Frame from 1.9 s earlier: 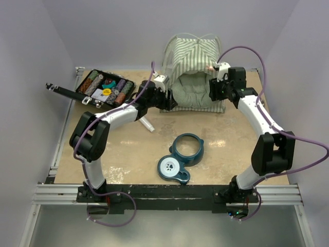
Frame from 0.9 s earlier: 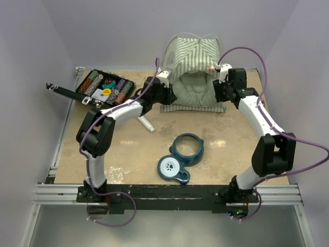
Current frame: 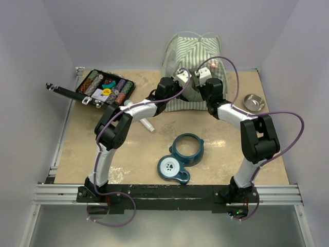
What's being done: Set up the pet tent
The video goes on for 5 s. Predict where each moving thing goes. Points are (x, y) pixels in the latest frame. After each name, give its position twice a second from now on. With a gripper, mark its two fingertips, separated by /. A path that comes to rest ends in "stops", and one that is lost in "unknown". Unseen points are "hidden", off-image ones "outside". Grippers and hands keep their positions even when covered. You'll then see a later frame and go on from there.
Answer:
green striped pet tent: (193, 73) (190, 74) (190, 74) (189, 74) stops
robot's left gripper: (181, 84)/(181, 84) (170, 88)/(179, 97) (153, 87)/(163, 96) (139, 91)/(151, 99) (135, 92)/(148, 99) (144, 86)/(155, 95) (193, 93)/(198, 101) (205, 89)/(209, 94) (205, 95)/(210, 102) (183, 75)/(191, 88) (154, 102)/(161, 119)
robot's right gripper: (206, 89)/(206, 88) (205, 95)/(216, 89) (194, 100)/(203, 92) (179, 98)/(185, 94) (171, 100)/(179, 95) (178, 93)/(189, 86) (212, 88)/(224, 83) (214, 92)/(225, 89) (212, 90)/(218, 88) (209, 90)/(218, 88) (214, 85)/(231, 77)

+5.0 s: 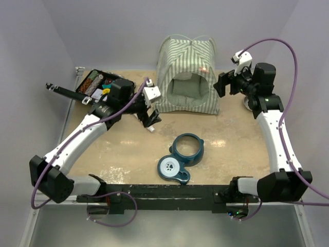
steel bowl: (254, 102) (254, 102) (254, 102) (254, 102) (254, 102) hidden (188, 146) (188, 146) (188, 146) (188, 146) (194, 141)
teal pet feeder stand: (181, 158) (181, 158) (181, 158) (181, 158) (181, 158) (181, 158) (181, 158) (181, 158) (181, 158) (181, 158) (187, 156)
robot's left gripper: (154, 102)/(161, 119) (145, 132)/(150, 148) (148, 132)/(152, 148) (148, 128)/(153, 144) (146, 127)/(151, 142) (139, 117)/(149, 128) (137, 116)/(147, 126) (135, 116)/(146, 127) (136, 120)/(145, 133) (124, 100)/(136, 107) (121, 95)/(133, 101)
robot's right gripper: (214, 85)/(231, 77) (204, 116)/(215, 102) (233, 112)/(246, 101) (242, 114)/(252, 103) (248, 110)/(248, 110) (217, 114)/(217, 114) (186, 148)/(186, 148) (189, 154)/(188, 145) (186, 152)/(184, 139) (160, 165)/(157, 154) (161, 171)/(158, 155)

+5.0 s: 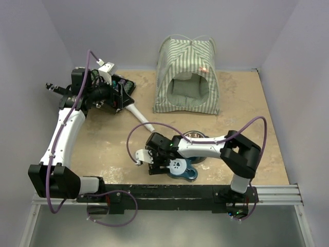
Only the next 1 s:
steel bowl: (194, 141) (228, 122) (236, 120)
teal pet feeder stand: (188, 155) (223, 136) (238, 134)
robot's left gripper: (121, 95)/(133, 101) (124, 95)/(136, 100) (118, 84)/(131, 92)
robot's right gripper: (161, 171)/(158, 155) (202, 152)/(204, 137) (215, 131)/(218, 115)

